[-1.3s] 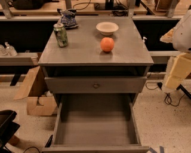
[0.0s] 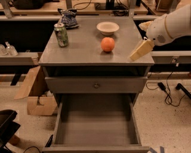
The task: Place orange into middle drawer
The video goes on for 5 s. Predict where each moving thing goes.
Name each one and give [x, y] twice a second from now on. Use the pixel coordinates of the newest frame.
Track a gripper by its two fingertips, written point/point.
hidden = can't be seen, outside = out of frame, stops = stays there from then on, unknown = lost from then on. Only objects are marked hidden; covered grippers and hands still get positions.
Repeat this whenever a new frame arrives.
orange: [107, 45] [107, 45] [107, 45] [107, 45] [107, 45] [104, 45] [103, 45] [101, 45] [104, 44] [111, 48] [117, 61]
robot gripper: [129, 60]/[139, 25] [118, 55]/[132, 24] [111, 55]/[127, 27] [104, 57]/[119, 31] [98, 56]/[113, 33] [96, 52]/[106, 37] [96, 50]/[104, 38] [94, 49]/[102, 38] [97, 49]/[104, 36] [104, 55]/[111, 40] [110, 68]/[117, 52]

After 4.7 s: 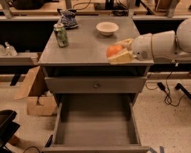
orange: [115, 53] [118, 65] [114, 84] [108, 107] [103, 119] [103, 120] [102, 121] [99, 122] [96, 123] stops
robot gripper: [108, 60]/[115, 44] [110, 72]/[117, 56] [107, 91]/[114, 75] [102, 113]/[108, 99] [97, 124]/[103, 112] [97, 125]/[104, 114] [95, 126]/[102, 115] [93, 126]/[100, 116] [90, 126]/[97, 118] [90, 126]/[97, 118] [89, 129]/[101, 116]

